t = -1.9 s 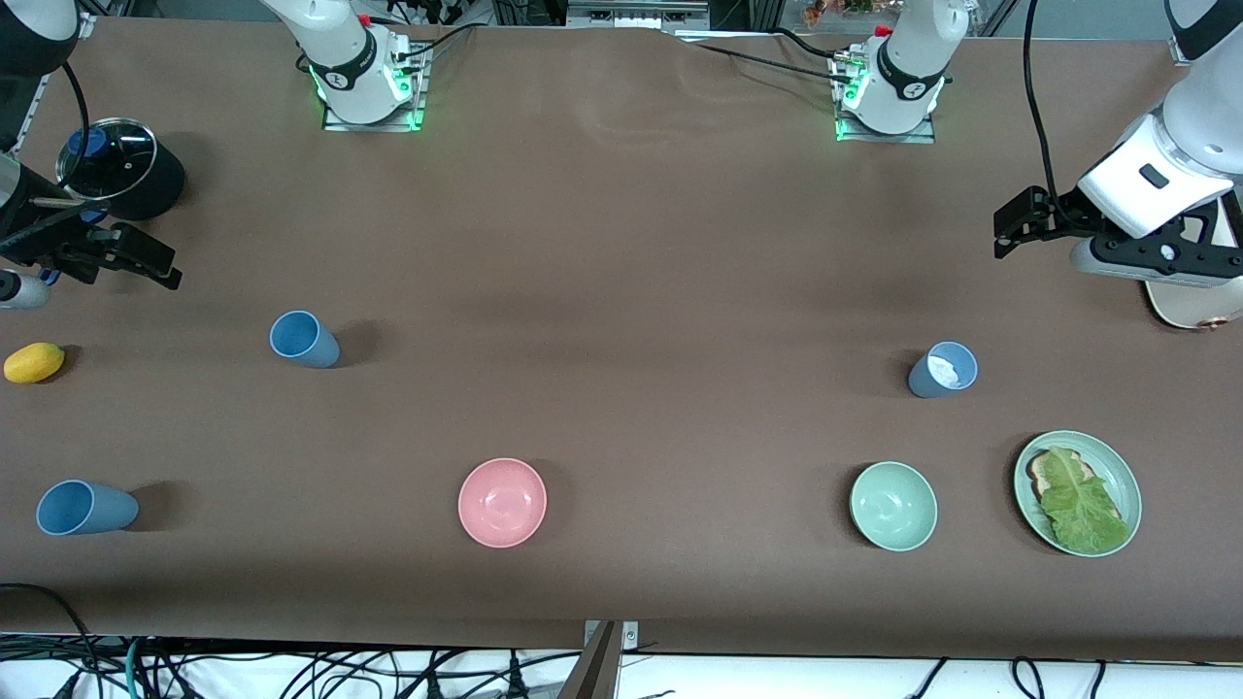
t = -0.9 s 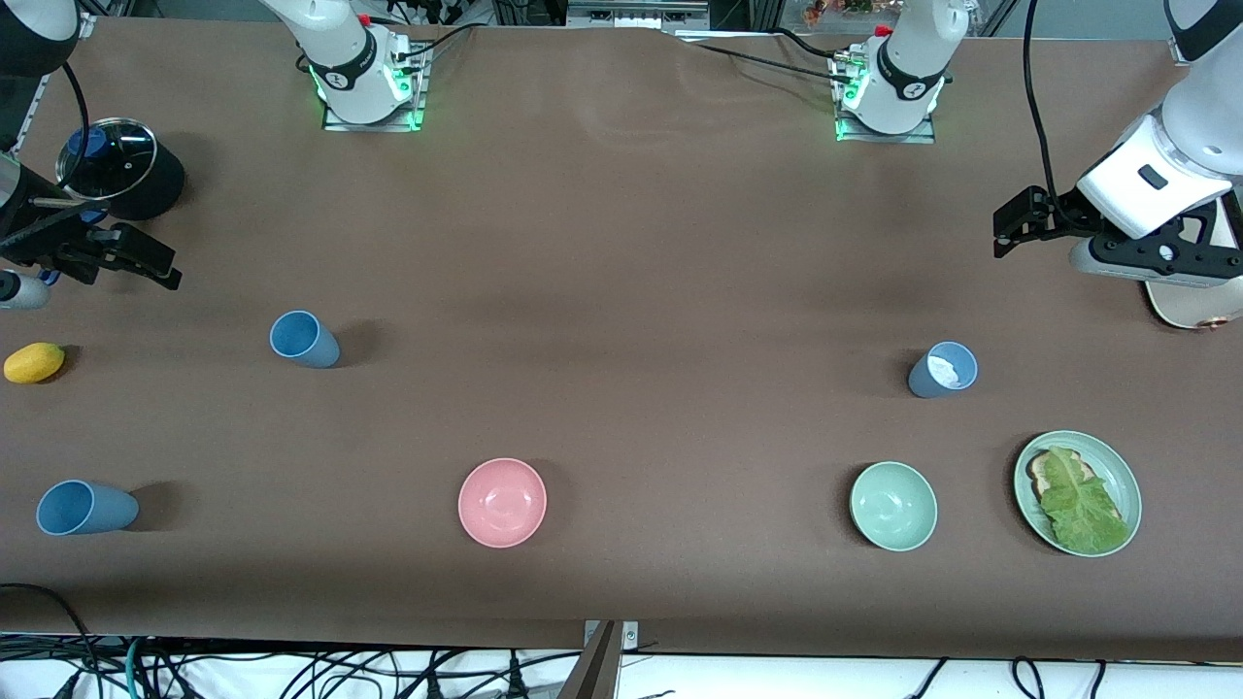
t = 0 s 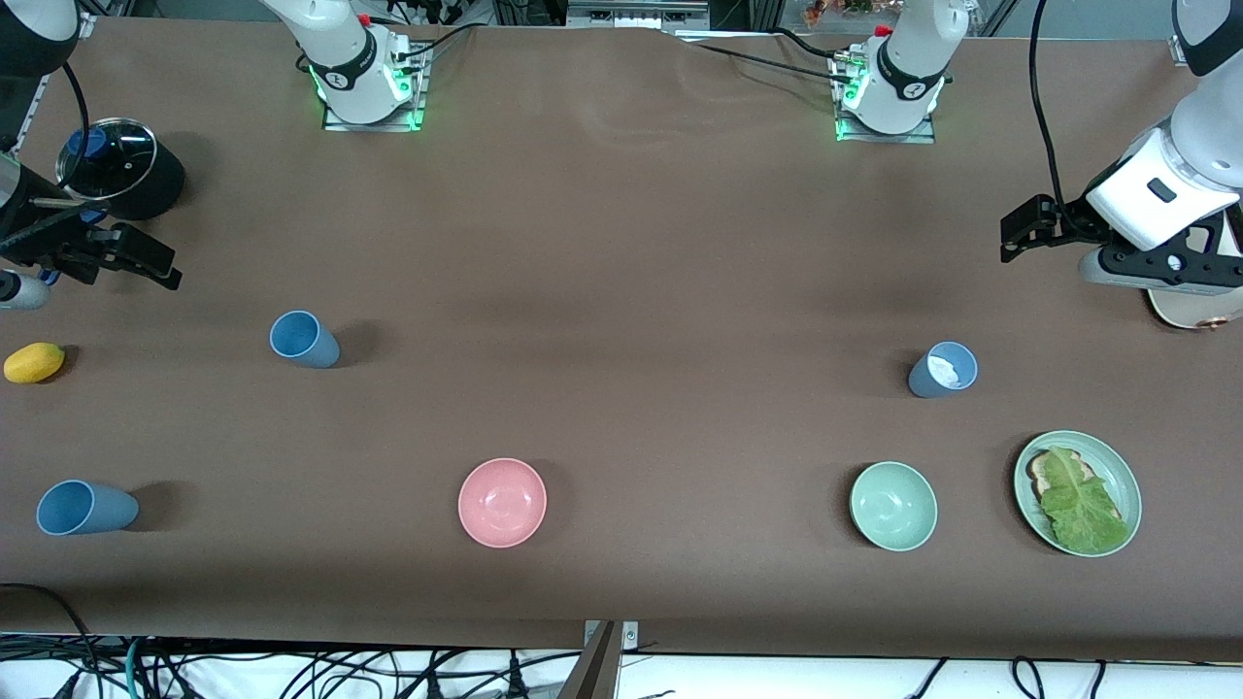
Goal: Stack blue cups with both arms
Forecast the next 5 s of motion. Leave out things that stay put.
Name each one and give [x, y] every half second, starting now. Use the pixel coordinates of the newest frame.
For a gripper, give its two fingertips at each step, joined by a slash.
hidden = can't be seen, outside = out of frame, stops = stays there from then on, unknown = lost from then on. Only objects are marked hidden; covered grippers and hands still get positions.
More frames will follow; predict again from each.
pale blue cup: [942, 371] [942, 371] [942, 371] [942, 371] [942, 371] [942, 371] [942, 371] [942, 371] [934, 372] [851, 365] [737, 360]
robot's left gripper: [1007, 254]/[1084, 262] [1006, 252]/[1084, 261] [1012, 252]/[1089, 260] [1011, 252]/[1088, 260] [1011, 273]/[1083, 279] [1029, 349]/[1091, 358] [962, 354]/[1016, 363] [948, 360]/[981, 366] [962, 372]/[965, 373] [884, 366]/[887, 366] [746, 353]/[749, 353]
robot's right gripper: [98, 278]/[174, 283] [98, 278]/[174, 283] [98, 278]/[174, 283] [98, 278]/[175, 283] [101, 279]/[177, 284] [112, 300]/[184, 297] [158, 324]/[221, 322] [212, 340]/[268, 338] [228, 340]/[281, 337] [249, 339]/[285, 337] [272, 333]/[276, 333]

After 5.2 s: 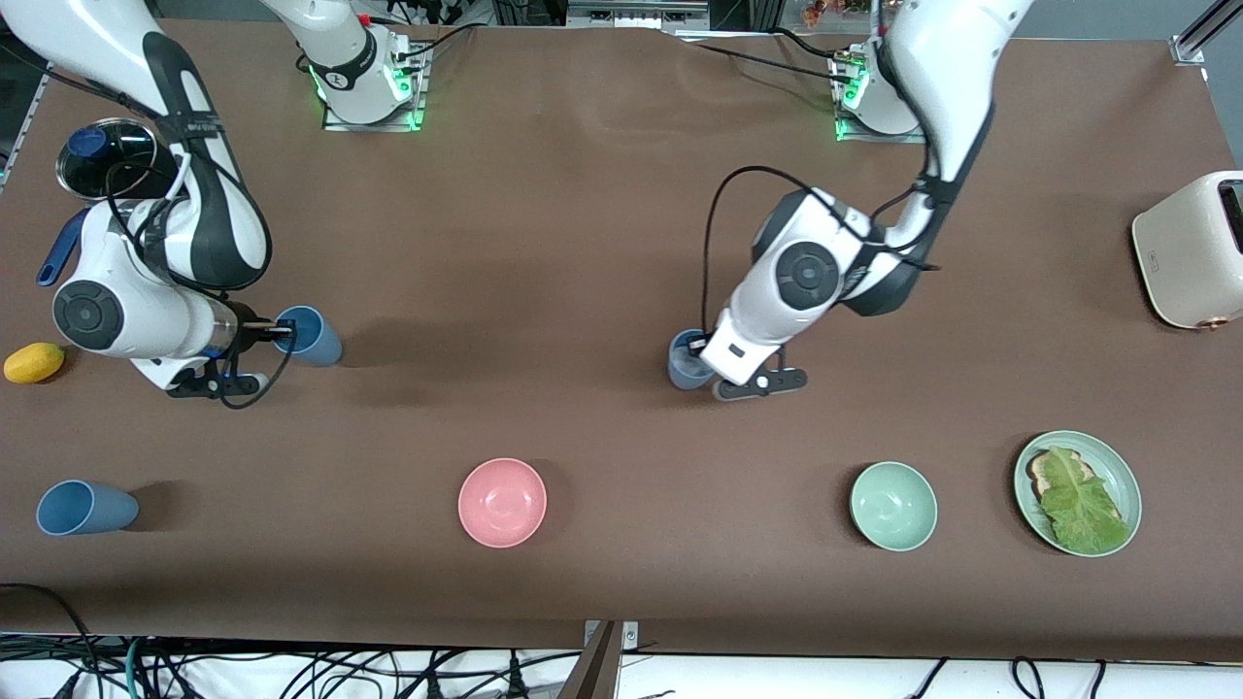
blue cup: [307, 336] [389, 328] [504, 315] [608, 317] [657, 335] [662, 346] [664, 347] [669, 344] [671, 347] stops
robot's left gripper: [713, 354]/[716, 354] [686, 356]/[706, 352] [786, 343]/[846, 337] [927, 298]/[997, 304] [987, 242]/[1066, 250] [1015, 223]/[1092, 227] stops
robot's right gripper: [279, 334]/[283, 333] [360, 323]/[364, 324] [478, 301]/[482, 302] [598, 302]/[601, 304] [637, 320]/[640, 322] [643, 333]/[646, 335] [644, 335]/[647, 336] [649, 331]/[652, 332] [643, 324]/[661, 336] [623, 312]/[669, 342] [539, 304]/[595, 327]

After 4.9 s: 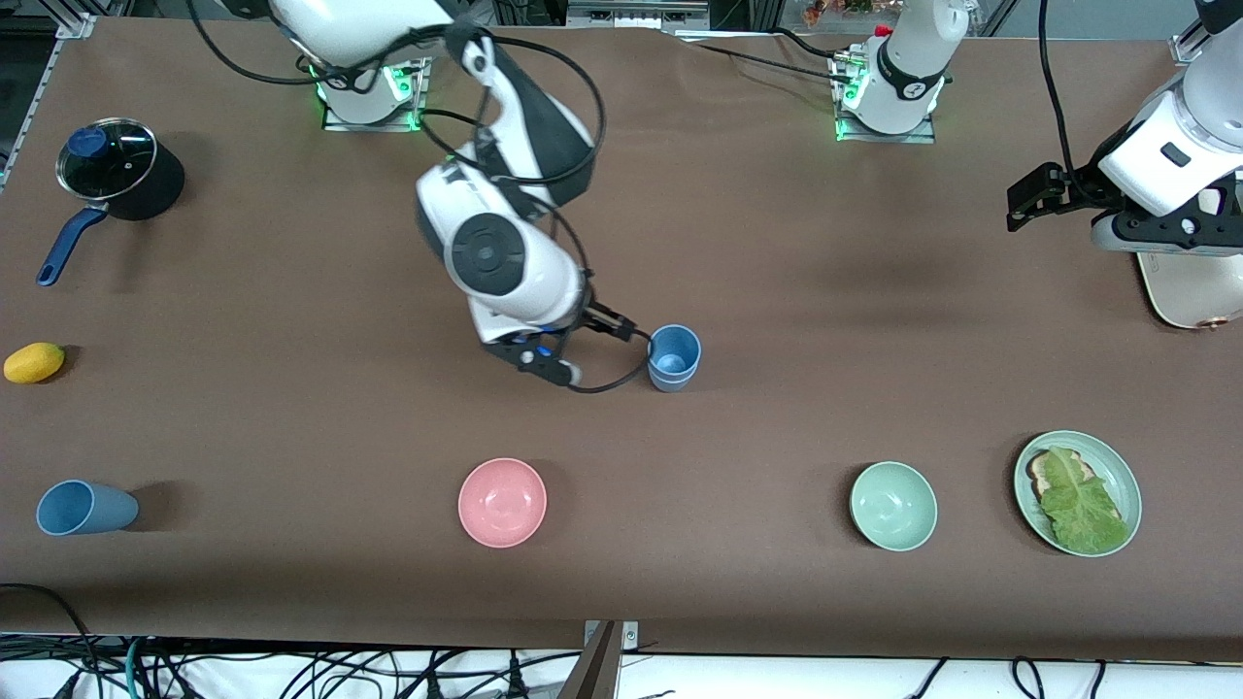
robot's right gripper: [564, 305]/[618, 330] [466, 312]/[525, 332] [344, 314]/[409, 328] [203, 297]/[273, 299] [120, 238]/[196, 242] [109, 246]/[186, 247] stops

